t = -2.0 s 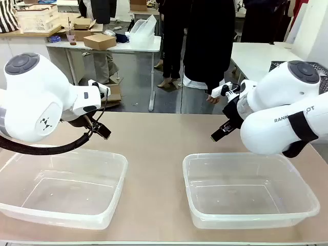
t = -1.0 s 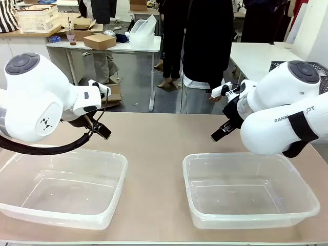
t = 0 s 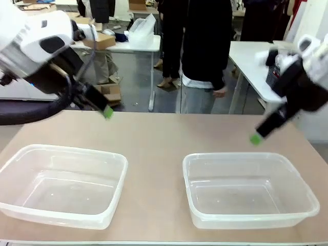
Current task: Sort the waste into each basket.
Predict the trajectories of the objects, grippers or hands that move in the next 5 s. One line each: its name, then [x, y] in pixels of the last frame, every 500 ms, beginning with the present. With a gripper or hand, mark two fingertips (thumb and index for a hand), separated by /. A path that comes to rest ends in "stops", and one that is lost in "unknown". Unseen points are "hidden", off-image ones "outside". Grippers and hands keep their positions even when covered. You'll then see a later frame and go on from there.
dark gray perforated basket: [299, 83] [299, 83] [283, 89] [267, 96] [275, 120] [281, 128] [280, 127] [279, 127] [278, 126] hidden hidden
crushed black soda can: hidden hidden hidden hidden [273, 114] [279, 127] [279, 127] hidden hidden hidden hidden
crushed red soda can: hidden hidden hidden hidden [282, 110] [286, 121] [286, 121] [286, 122] [287, 123] hidden hidden
crushed red soda can: hidden hidden hidden [254, 108] [269, 136] [279, 147] [278, 146] [275, 146] [273, 145] hidden hidden
clear plastic bottle: hidden hidden hidden hidden [260, 114] [264, 124] [263, 124] hidden hidden hidden hidden
hand on the left: [213, 94]/[217, 97] [274, 66]/[279, 67] [273, 74]/[277, 81] [272, 83]/[275, 95] [254, 101]/[252, 113] [250, 109]/[250, 121] [254, 111]/[253, 123] [262, 115]/[265, 126] [271, 120]/[277, 129] outside outside
hand on the right: outside outside outside [275, 83]/[283, 78] [283, 99]/[291, 95] [282, 105]/[291, 100] [283, 107]/[291, 104] [284, 112]/[292, 112] [286, 118]/[294, 120] outside outside
robot's left gripper: [109, 117]/[86, 107] [101, 129]/[78, 117] [62, 107]/[60, 113] outside/[8, 77] outside/[13, 85] outside/[11, 85] outside outside outside outside [9, 149]/outside
robot's right gripper: [270, 129]/[252, 141] [273, 141]/[255, 153] [317, 128]/[310, 117] outside outside outside [322, 115]/[327, 84] [208, 147]/[186, 132] [194, 163]/[169, 155] [157, 177]/[123, 167] [139, 187]/[104, 180]

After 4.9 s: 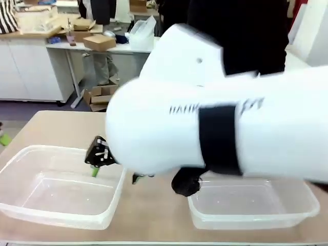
clear plastic bin: [60, 185] [60, 185] [60, 185] [57, 184] [54, 184] [50, 183] [49, 183] [49, 181] [60, 153] [65, 145] [93, 135]
crushed red soda can: hidden hidden hidden hidden hidden hidden [279, 117] [277, 117] [277, 121] [272, 121] [270, 118]
crushed red soda can: hidden hidden hidden hidden hidden [276, 141] [272, 138] [269, 135] [266, 131] [256, 124] [260, 125]
hand on the left: outside outside outside outside outside [276, 116]/[273, 123] [270, 118]/[266, 124] outside [265, 110]/[262, 122] [258, 106]/[257, 118] [263, 105]/[263, 117]
hand on the right: outside outside outside outside outside [281, 118]/[289, 116] outside outside [260, 95]/[270, 110] [259, 106]/[275, 115] [267, 109]/[284, 113]
robot's left gripper: [5, 144]/outside [12, 157]/outside [17, 154]/outside [19, 165]/outside [19, 176]/[5, 175] [15, 178]/[7, 177] [14, 179]/[12, 179] [14, 176]/[12, 176] [12, 155]/[10, 155] [21, 142]/[19, 143] [37, 135]/[35, 135]
robot's right gripper: [133, 182]/[97, 174] [146, 193]/[111, 189] [149, 195]/[116, 188] [132, 198]/[101, 189] [125, 197]/[99, 192] [122, 199]/[106, 196] [113, 197]/[108, 196] [111, 195]/[110, 195] [131, 167]/[130, 167] [144, 152]/[142, 152] [157, 145]/[156, 145]

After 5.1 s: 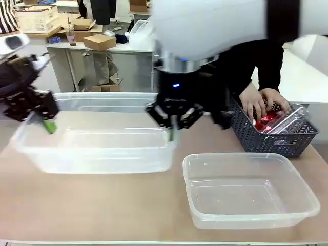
clear plastic bin: [98, 133] [169, 139] [181, 142] [178, 139] [174, 133] [175, 135] stops
crushed black soda can: hidden hidden hidden hidden hidden hidden hidden [180, 94] [163, 135] [158, 137] [154, 137]
crushed red soda can: [270, 118] hidden hidden hidden hidden hidden hidden hidden hidden [192, 75] [179, 126]
clear plastic bottle: [287, 120] [281, 123] [279, 124] [277, 124] [274, 125] [276, 125] [277, 125] [274, 122] [273, 119] stops
hand on the left: [264, 105]/[264, 116] outside outside outside outside outside outside [182, 74]/[177, 87] [178, 84]/[176, 93] [190, 57]/[197, 72] [200, 71]/[199, 82]
hand on the right: [268, 109]/[286, 112] [264, 109]/[274, 117] [284, 116]/[295, 121] [273, 111]/[278, 116] [262, 110]/[265, 117] [264, 114]/[266, 123] [264, 115]/[267, 125] [265, 113]/[271, 121] outside outside outside
robot's left gripper: [50, 132]/[48, 133] [116, 135]/[114, 136] [129, 138]/[127, 138] [127, 140]/[126, 141] [122, 133]/[121, 134] [124, 138]/[123, 138] stops
robot's right gripper: [169, 141]/[168, 141] [231, 149]/[229, 149] [237, 153]/[235, 153] [236, 152]/[235, 151] [227, 140]/[226, 139] [231, 143]/[230, 143] stops

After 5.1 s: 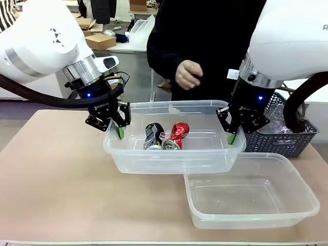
clear plastic bin: [175, 137] [175, 137] [175, 137] [175, 137] [174, 133] [172, 123] [168, 107] [169, 103] [170, 103] [170, 103] [172, 104]
crushed black soda can: [154, 137] [152, 137] [149, 137] [147, 137] [146, 133] [146, 122] [146, 104] [147, 101] [148, 102] stops
crushed red soda can: [176, 136] [173, 136] [170, 136] [166, 136] [164, 132] [163, 122] [161, 105] [161, 101] [162, 102] stops
crushed red soda can: hidden [200, 69] [195, 97] [190, 125] [186, 133] [184, 123] [180, 108] [180, 104] stops
hand on the left: [202, 74]/[199, 84] [198, 58]/[203, 76] [191, 75]/[193, 87] [184, 92]/[182, 98] [171, 93]/[170, 102] [145, 78]/[151, 102] [135, 70]/[140, 94] [136, 71]/[139, 92] [136, 72]/[140, 93] [136, 73]/[140, 93] [137, 75]/[142, 94]
hand on the right: outside [230, 66]/[233, 79] outside outside outside [216, 71]/[209, 100] [208, 74]/[200, 100] [202, 77]/[197, 100] stops
robot's left gripper: [124, 138]/[123, 138] [124, 138]/[123, 138] [124, 138]/[123, 138] [124, 138]/[123, 138] [124, 138]/[123, 138] [125, 129]/[123, 130] [128, 99]/[127, 100] [130, 101]/[129, 101] [130, 102]/[129, 102] [136, 100]/[123, 103] [141, 91]/[120, 96]
robot's right gripper: [231, 143]/[230, 143] [231, 143]/[230, 143] [231, 143]/[230, 143] [231, 143]/[230, 143] [231, 143]/[230, 143] [228, 139]/[228, 139] [214, 115]/[213, 115] [213, 113]/[212, 113] [213, 112]/[212, 112] [219, 112]/[207, 110] [230, 100]/[217, 97]

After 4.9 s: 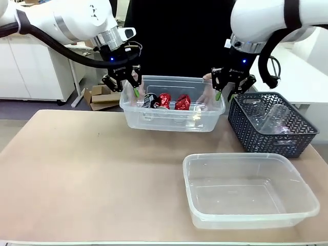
clear plastic bin: [172, 104] [172, 104] [173, 104] [173, 104] [176, 102] [178, 99] [110, 99] [67, 103] [59, 113] [51, 124] [50, 126]
crushed black soda can: [150, 103] [150, 103] [150, 103] [150, 103] [154, 100] [157, 97] [103, 93] [70, 94] [69, 103] [67, 112] [67, 113]
crushed red soda can: [164, 103] [164, 103] [164, 103] [165, 103] [168, 100] [170, 97] [114, 94] [76, 98] [66, 110] [56, 122] [54, 125]
crushed red soda can: [182, 104] [182, 104] [182, 105] [182, 105] [185, 102] [188, 100] [122, 101] [76, 107] [63, 119] [49, 132] [46, 134]
hand on the left: [137, 75]/[141, 94] [137, 76]/[142, 94] [137, 76]/[142, 95] [138, 77]/[143, 95] [142, 75]/[146, 94] [147, 73]/[150, 93] [96, 71]/[95, 89] [91, 72]/[88, 88] [156, 81]/[152, 93] [220, 89]/[216, 97] [262, 76]/[259, 88]
hand on the right: [204, 77]/[198, 101] [204, 78]/[199, 102] [204, 79]/[199, 102] [204, 79]/[199, 102] [207, 79]/[202, 101] [209, 79]/[204, 100] [173, 79]/[169, 95] [164, 79]/[162, 91] [196, 81]/[197, 91] [229, 83]/[232, 90] [258, 95]/[273, 105]
robot's left gripper: [138, 96]/[126, 99] [139, 89]/[118, 95] [139, 90]/[116, 96] [139, 90]/[116, 96] [143, 85]/[119, 93] [136, 121]/[104, 132] [148, 133]/[117, 143] [185, 156]/[154, 172] [224, 188]/[190, 201] [214, 190]/[180, 199] [202, 196]/[171, 198]
robot's right gripper: [234, 100]/[212, 96] [237, 101]/[214, 96] [238, 102]/[213, 97] [238, 102]/[213, 96] [251, 86]/[224, 78] outside outside outside/[321, 157] outside/[316, 157] stops

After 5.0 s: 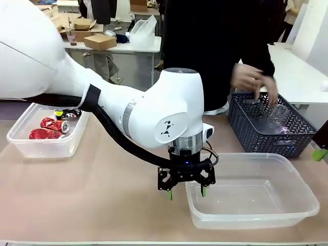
clear plastic bin: [249, 190] [249, 190] [249, 190] [250, 190] [250, 190] [251, 190] [251, 190] [252, 190] [238, 177] [221, 161] [203, 145]
clear plastic bottle: [274, 120] [263, 122] [264, 125] [265, 125] [265, 126] [266, 127] [267, 127] [267, 128] hidden hidden hidden
hand on the left: [262, 76]/[259, 88] [263, 111]/[258, 122] [268, 109]/[263, 124] [269, 110]/[264, 124] [270, 111]/[265, 125] [270, 113]/[266, 126] [271, 114]/[267, 127] [272, 116]/[268, 128] [267, 112]/[264, 124] [261, 108]/[258, 118] [255, 103]/[252, 113]
hand on the right: [258, 95]/[273, 105] [273, 101]/[288, 109] [262, 105]/[270, 119] [262, 105]/[270, 118] [261, 105]/[270, 117] [260, 104]/[270, 116] [260, 104]/[270, 115] [259, 104]/[270, 114] [257, 102]/[267, 111] [255, 100]/[264, 107] [253, 97]/[260, 103]
robot's left gripper: [202, 196]/[171, 198] [209, 195]/[178, 198] [208, 193]/[178, 197] [210, 194]/[179, 197] [210, 192]/[179, 195] [199, 198]/[187, 199] [193, 197]/[192, 197] [192, 197]/[191, 197] [191, 193]/[190, 193] [172, 169]/[170, 169] [135, 144]/[134, 144]
robot's right gripper: outside/[316, 157] outside/[309, 156] outside/[299, 176] outside/[297, 175] [316, 199]/[287, 198] [308, 199]/[294, 198] [299, 190]/[294, 190] [297, 189]/[295, 189] [299, 189]/[298, 189] [306, 171]/[304, 171] [261, 147]/[260, 147]

